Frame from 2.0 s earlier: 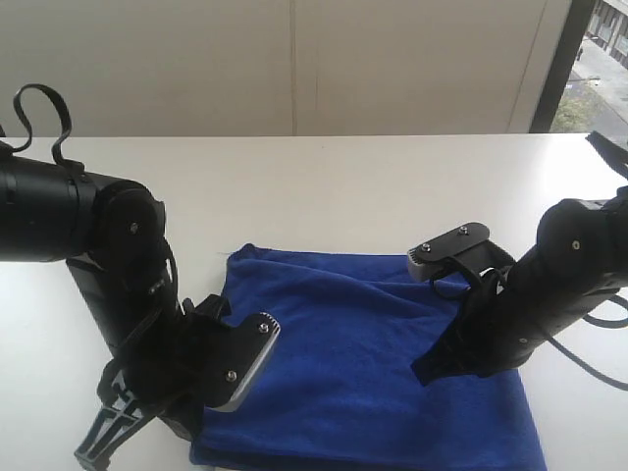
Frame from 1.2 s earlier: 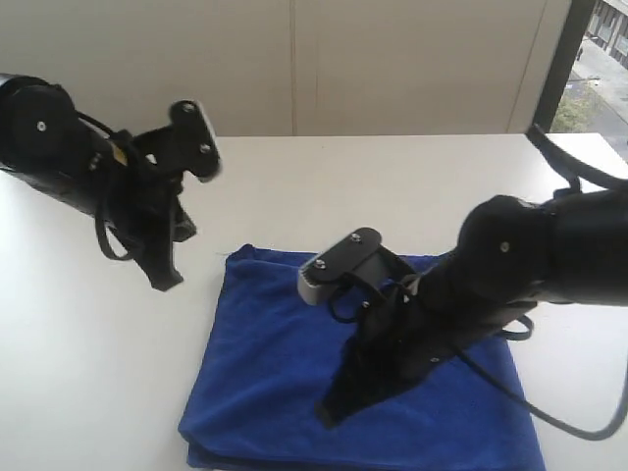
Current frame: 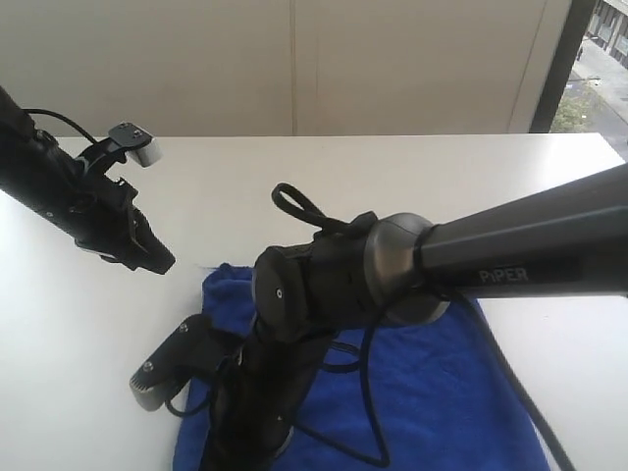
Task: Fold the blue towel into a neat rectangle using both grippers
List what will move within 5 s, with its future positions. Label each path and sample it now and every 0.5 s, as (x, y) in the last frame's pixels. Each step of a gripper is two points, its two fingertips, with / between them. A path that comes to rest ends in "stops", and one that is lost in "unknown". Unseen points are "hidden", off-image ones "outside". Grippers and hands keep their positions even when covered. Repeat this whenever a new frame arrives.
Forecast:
blue towel: (354, 387) (350, 391) (350, 391) (350, 391) (351, 390) (353, 389) (351, 388) (347, 388) (346, 388) (305, 382) (254, 375)
robot's left gripper: (170, 214)/(172, 215) (193, 207)/(194, 210) (205, 227)/(218, 244) (210, 231)/(223, 248) (224, 246)/(226, 248) (216, 221)/(218, 224) (202, 220)/(204, 222) (190, 218)/(211, 236) (208, 160)/(226, 173) (299, 374)/(300, 377) (220, 423)/(221, 427)
robot's right gripper: outside (267, 408)/(268, 407) (279, 441)/(279, 441) (269, 469)/(269, 469) outside outside outside outside (382, 264)/(382, 264) (427, 250)/(427, 250) (425, 248)/(425, 248)

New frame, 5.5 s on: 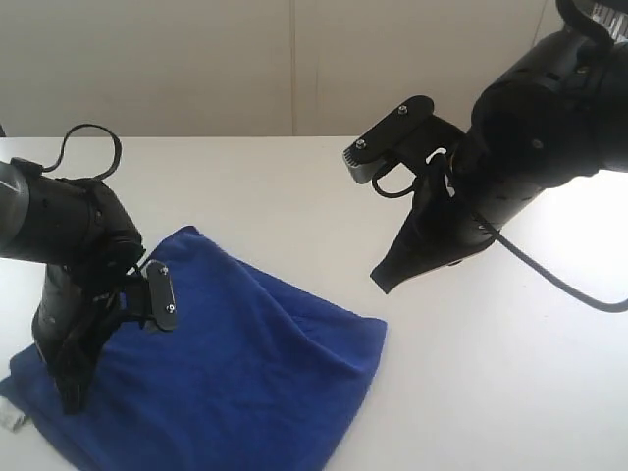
blue towel: (202, 368) (208, 343) (208, 337) (204, 340) (197, 344) (187, 351) (176, 358) stops
robot's left gripper: (131, 317)/(132, 320) (179, 239)/(180, 242) (161, 191)/(162, 194) (305, 294)/(307, 297) (279, 335)/(280, 338) (241, 287)/(242, 291) (159, 261)/(162, 263) (162, 277)/(165, 279) stops
robot's right gripper: (426, 250)/(426, 249) (424, 247)/(424, 247) (422, 246)/(423, 246) (450, 238)/(450, 238) (398, 284)/(398, 284) (337, 318)/(344, 312) (294, 399)/(304, 385) (299, 416)/(308, 402) (298, 426)/(307, 414) (293, 438)/(303, 427) (279, 406)/(289, 396)

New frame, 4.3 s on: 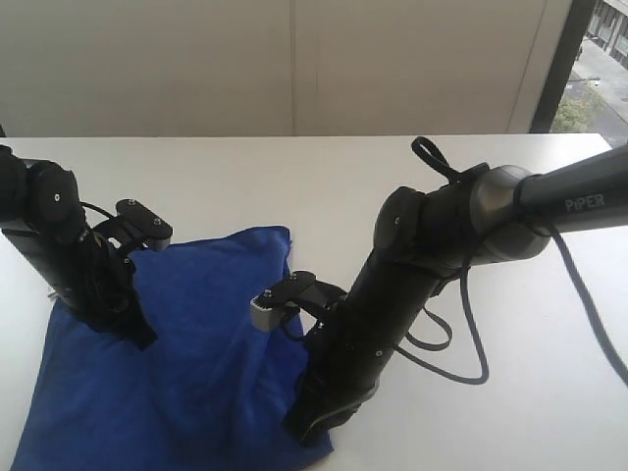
robot's right gripper: (297, 444)/(306, 432) (280, 420)/(290, 410) (265, 389)/(288, 370) (254, 419)/(281, 397) (244, 414)/(270, 393) (240, 418)/(264, 397) (266, 437)/(287, 413) (272, 449)/(293, 424) (269, 454)/(289, 429) (264, 455)/(284, 430) (279, 461)/(298, 435)

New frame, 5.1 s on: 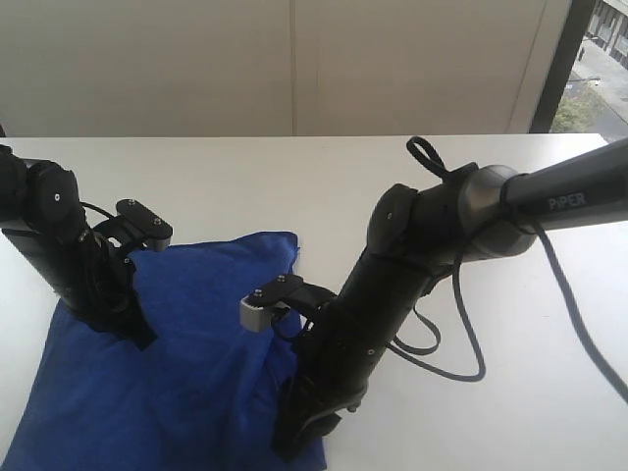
blue towel: (170, 363) (170, 363) (173, 361) (181, 360) (187, 359) (186, 359) (185, 358) (186, 358) (228, 341) (273, 323) (273, 323)
robot's left gripper: (162, 277)/(165, 279) (162, 277)/(165, 279) (162, 277)/(165, 279) (162, 277)/(165, 279) (162, 277)/(165, 279) (162, 277)/(165, 279) (152, 214)/(155, 215) (140, 347)/(143, 349) (144, 338)/(147, 340) (145, 334)/(148, 336) (145, 332)/(149, 334)
robot's right gripper: (277, 459)/(295, 435) (291, 436)/(292, 435) (307, 424)/(307, 423) (333, 441)/(334, 441) (353, 438)/(353, 437) (342, 438)/(365, 415) (303, 227)/(305, 225) (265, 271)/(265, 271) (316, 262)/(316, 262) (365, 249)/(365, 248) (360, 290)/(360, 290)

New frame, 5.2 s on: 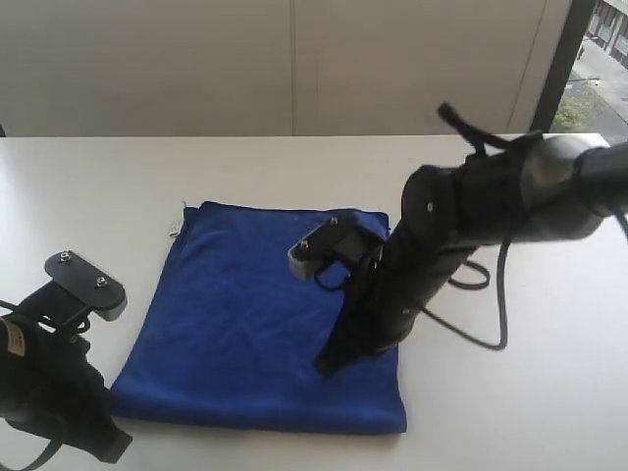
blue towel: (273, 323) (282, 331) (302, 348) (308, 352) stops
robot's left gripper: (146, 332)/(149, 333) (145, 333)/(148, 335) (148, 325)/(152, 327) (184, 278)/(185, 283) (217, 336)/(214, 414) (223, 347)/(214, 426) (223, 351)/(217, 426) (222, 364)/(218, 421) (219, 388)/(217, 405) stops
robot's right gripper: (345, 352)/(345, 352) (364, 395)/(364, 395) (400, 405)/(400, 405) (442, 374)/(442, 374) outside/(443, 403) outside/(433, 402) outside/(439, 417) outside/(442, 428) (455, 464)/(451, 450) outside/(444, 426) outside/(443, 431)

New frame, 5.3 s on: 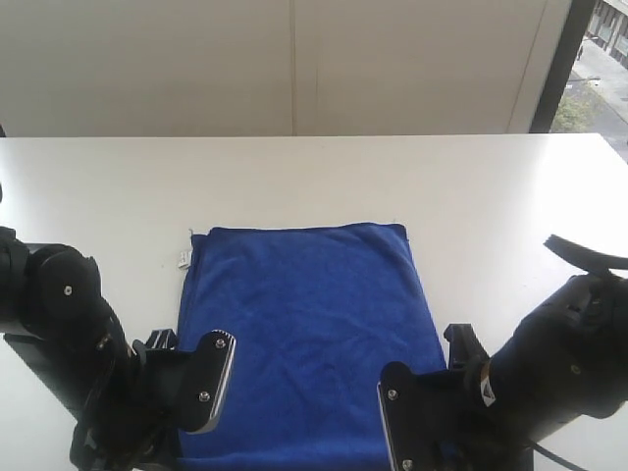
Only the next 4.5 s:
blue towel: (306, 355) (306, 355) (309, 361) (304, 347) (305, 330) (307, 314) (308, 302) (310, 290) stops
robot's left gripper: (219, 388)/(218, 405) (219, 388)/(218, 405) (212, 407)/(211, 415) (210, 366)/(210, 375) (215, 295)/(215, 303) (207, 222)/(209, 229) (234, 179)/(236, 185) (233, 165)/(235, 171) (231, 177)/(233, 182) (230, 179)/(233, 188)
robot's right gripper: outside/(443, 431) outside/(437, 431) outside (447, 419)/(447, 414) (436, 346)/(436, 342) (423, 299)/(424, 297) (418, 249)/(418, 247) (407, 233)/(407, 232) (403, 239)/(404, 238) (396, 258)/(400, 242)

